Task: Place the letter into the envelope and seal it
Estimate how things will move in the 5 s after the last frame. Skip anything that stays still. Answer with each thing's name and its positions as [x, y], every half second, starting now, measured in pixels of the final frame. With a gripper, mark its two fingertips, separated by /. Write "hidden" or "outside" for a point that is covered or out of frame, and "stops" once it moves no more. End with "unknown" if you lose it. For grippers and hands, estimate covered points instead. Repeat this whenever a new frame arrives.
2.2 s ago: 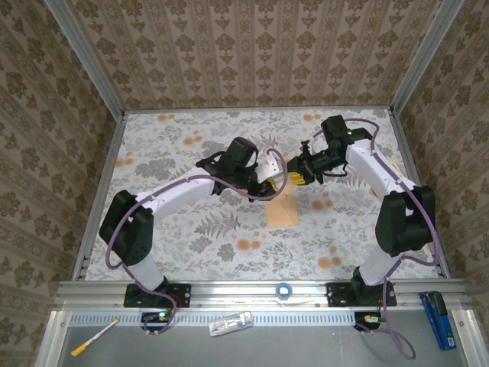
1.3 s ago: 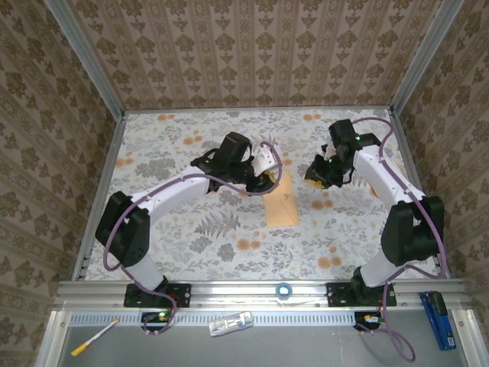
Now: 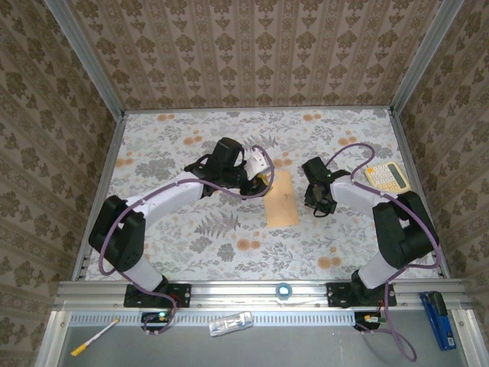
white glue stick: [264, 177] [263, 177] [263, 177] [263, 177] [263, 177] [263, 177] [263, 177] [266, 179] [272, 183] [276, 185] [276, 185]
robot's left gripper: [269, 183]/[271, 188] [268, 183]/[271, 188] [268, 183]/[271, 188] [268, 183]/[271, 188] [268, 183]/[270, 187] [268, 183]/[270, 188] [268, 183]/[270, 188] [267, 185]/[269, 190] [275, 191]/[276, 197] stops
robot's right gripper: [312, 203]/[321, 206] [310, 203]/[319, 206] [308, 204]/[317, 206] [308, 207]/[316, 209] [308, 204]/[316, 206] [308, 204]/[316, 207] [309, 205]/[315, 206] [313, 178]/[319, 181] [295, 173]/[299, 177] [289, 173]/[293, 177] [286, 177]/[290, 181]

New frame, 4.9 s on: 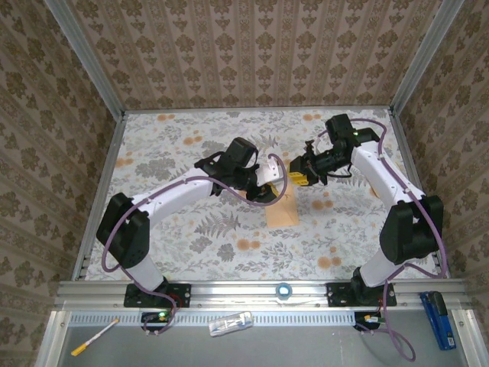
robot's left gripper: [276, 190]/[277, 196] [276, 190]/[277, 196] [274, 193]/[275, 198] [274, 194]/[275, 200] [273, 194]/[274, 200] [272, 194]/[273, 200] [271, 195]/[272, 200] [272, 195]/[273, 201] [272, 196]/[274, 202] [272, 196]/[274, 202] [270, 200]/[271, 205]
robot's right gripper: [286, 176]/[290, 180] [285, 177]/[289, 182] [285, 182]/[288, 186] [283, 183]/[287, 187] [282, 183]/[286, 187] [281, 183]/[285, 187] [281, 182]/[284, 186] [281, 183]/[284, 187] [282, 187]/[285, 191] [283, 186]/[286, 190] [279, 190]/[282, 194]

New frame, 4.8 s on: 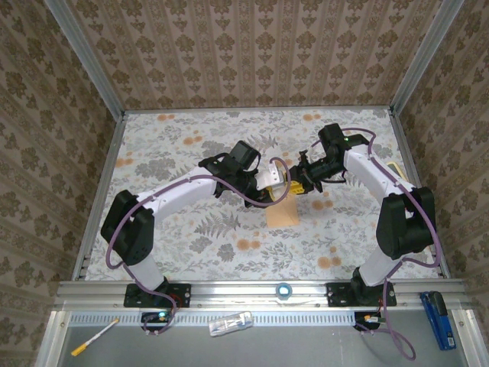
white glue stick: [278, 187] [274, 190] [269, 193] [265, 193] [261, 192] [259, 187] [245, 188] [238, 200] stops
robot's left gripper: [272, 196]/[274, 202] [268, 203]/[269, 208] [261, 203]/[263, 208] [263, 192]/[266, 197] [256, 197]/[258, 202] [255, 191]/[258, 196] [247, 178]/[251, 181] [235, 193]/[240, 194] [232, 203]/[243, 204] [213, 176]/[239, 179] [156, 171]/[183, 170]
robot's right gripper: [282, 186]/[285, 190] [276, 194]/[279, 197] [269, 194]/[271, 197] [268, 184]/[270, 187] [259, 189]/[261, 192] [256, 185]/[262, 191] [264, 177]/[274, 188] [276, 176]/[285, 187] [283, 176]/[291, 187] [305, 159]/[323, 173] [337, 163]/[362, 171]

